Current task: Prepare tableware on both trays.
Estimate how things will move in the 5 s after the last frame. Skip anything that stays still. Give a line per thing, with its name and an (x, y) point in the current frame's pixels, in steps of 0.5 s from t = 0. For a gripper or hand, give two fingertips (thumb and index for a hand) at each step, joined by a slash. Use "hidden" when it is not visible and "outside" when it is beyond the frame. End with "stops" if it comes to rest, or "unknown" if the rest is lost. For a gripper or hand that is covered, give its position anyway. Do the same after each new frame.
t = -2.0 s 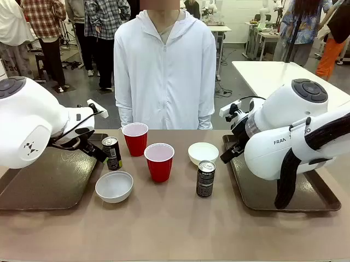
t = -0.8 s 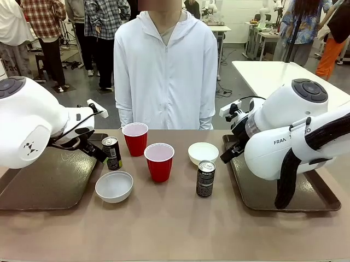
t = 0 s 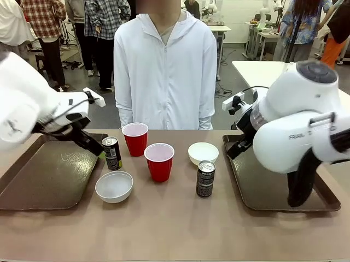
red plastic cup: (159, 162) (159, 162) (159, 162) (159, 162) (159, 162) (159, 162) (159, 162) (159, 162) (159, 162) (159, 154) (156, 82)
hand on the right: outside outside outside outside outside outside (194, 128)/(198, 132) (182, 121)/(185, 125) (160, 146)/(176, 153) (154, 146)/(173, 156) (172, 80)/(149, 96)
robot's left gripper: (102, 156)/(84, 144) (64, 159)/(45, 147) (67, 154)/(49, 150) (24, 129)/(14, 140) outside outside outside outside outside outside (29, 113)/(0, 113)
robot's right gripper: (250, 143)/(231, 157) (289, 152)/(267, 166) (284, 155)/(264, 162) (318, 156)/(306, 146) (345, 153)/(334, 138) (344, 152)/(334, 137) (348, 153)/(337, 137) stops

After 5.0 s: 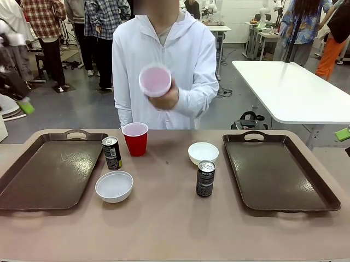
red plastic cup: (156, 82) (159, 54) (195, 100) (237, 118) (279, 136) stops
white bowl: (114, 187) (114, 187) (114, 187) (114, 187) (114, 187) (114, 187) (112, 185) (99, 175) (87, 165) (69, 161) (47, 161)
hand on the right: (172, 80)/(149, 96) (174, 58)/(145, 64) (200, 95)/(201, 103) (232, 115)/(242, 118) (264, 136)/(283, 134) outside outside outside outside outside outside
robot's left gripper: (29, 113)/(0, 113) (76, 149)/(48, 145) (90, 163)/(62, 159) (92, 162)/(64, 159) (114, 178)/(88, 175) (104, 188)/(98, 188) (104, 186)/(103, 186) (104, 185)/(103, 185) (86, 176)/(85, 176) (32, 160)/(31, 160) (16, 163)/(15, 163)

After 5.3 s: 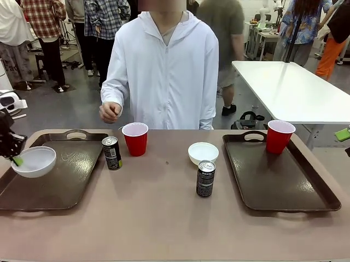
black soda can: (112, 153) (111, 146) (111, 138) (121, 117) (139, 88) (130, 83) (80, 115) (66, 130) (63, 137) stops
white bowl: (34, 162) (44, 165) (54, 168) (52, 175) (43, 184) (37, 189) stops
hand on the left: (118, 113)/(115, 118) (119, 119)/(111, 126) (120, 126)/(106, 133) (130, 110)/(119, 118) (145, 81)/(142, 87) (135, 77)/(132, 81) (88, 114)/(71, 114) (76, 128)/(54, 129) (60, 116)/(56, 120) outside outside
robot's left gripper: (20, 165)/(19, 165) (37, 169)/(36, 169) (44, 173)/(43, 173) (42, 172)/(40, 173) (23, 174)/(16, 174) (38, 181)/(17, 181) (33, 164)/(6, 164) (30, 161)/(2, 160) (28, 160)/outside (21, 148)/outside outside

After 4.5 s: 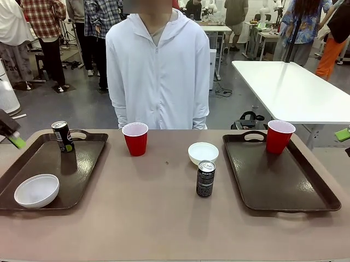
black soda can: (206, 179) (206, 179) (206, 179) (206, 179) (206, 179) (206, 179) (206, 179) (206, 179) (206, 179) (182, 111) (165, 67)
hand on the right: outside outside outside outside outside (185, 115)/(186, 121) (187, 122)/(193, 126) (193, 156)/(217, 162) (195, 176)/(212, 182) (181, 108)/(174, 115) (169, 63)/(152, 67)
robot's left gripper: (21, 148)/outside outside outside stops
robot's right gripper: (348, 154)/(337, 138) (348, 154)/(337, 138) (348, 154)/(337, 138) (348, 154)/(337, 138) (344, 149)/(329, 132) (301, 137)/(275, 123) (283, 139)/(252, 135) (287, 137)/(256, 132) (279, 138)/(248, 137) (271, 136)/(241, 135) (247, 133)/(221, 133)

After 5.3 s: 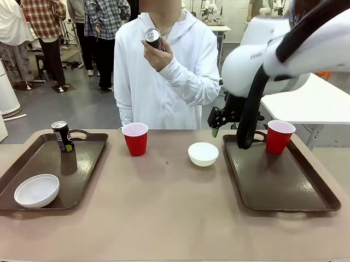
black soda can: (156, 44) (158, 45) (165, 66) (196, 109) (236, 136) (250, 142) stops
hand on the right: (163, 39)/(142, 41) (164, 40)/(144, 44) (170, 59)/(155, 63) (197, 101)/(193, 105) (231, 128)/(241, 133) (240, 135)/(257, 138) outside outside outside outside outside
robot's right gripper: (240, 135)/(215, 135) (229, 143)/(207, 144) (235, 144)/(211, 145) (237, 149)/(214, 152) (274, 149)/(245, 161) (262, 151)/(234, 158) (237, 147)/(212, 146) (236, 144)/(211, 144) (229, 147)/(205, 144) (226, 154)/(210, 152) (221, 156)/(216, 155)

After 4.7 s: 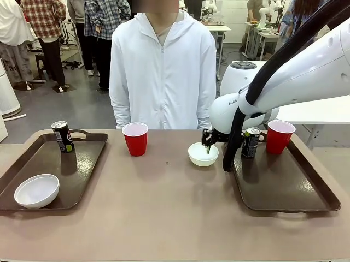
red plastic cup: (136, 139) (136, 139) (135, 140) (136, 120) (143, 86) (147, 62) (72, 129) (68, 145) (66, 154) stops
white bowl: (203, 154) (206, 154) (208, 154) (220, 153) (252, 158) (288, 164) (274, 167) (273, 170) (271, 172) stops
hand on the left: outside (135, 121)/(120, 133) (140, 128)/(122, 137) (145, 117)/(126, 129) (155, 90)/(142, 100) (162, 69)/(154, 76) (89, 126)/(61, 131) (92, 133)/(67, 133) (94, 137)/(71, 135) outside outside
robot's right gripper: (223, 154)/(212, 153) (223, 157)/(217, 157) (222, 157)/(220, 157) (235, 150)/(233, 150) (271, 161)/(269, 161) (304, 158)/(302, 158) (290, 163)/(288, 163) (285, 168)/(280, 169) (291, 149)/(273, 153) (303, 135)/(274, 139) (307, 135)/(275, 139)

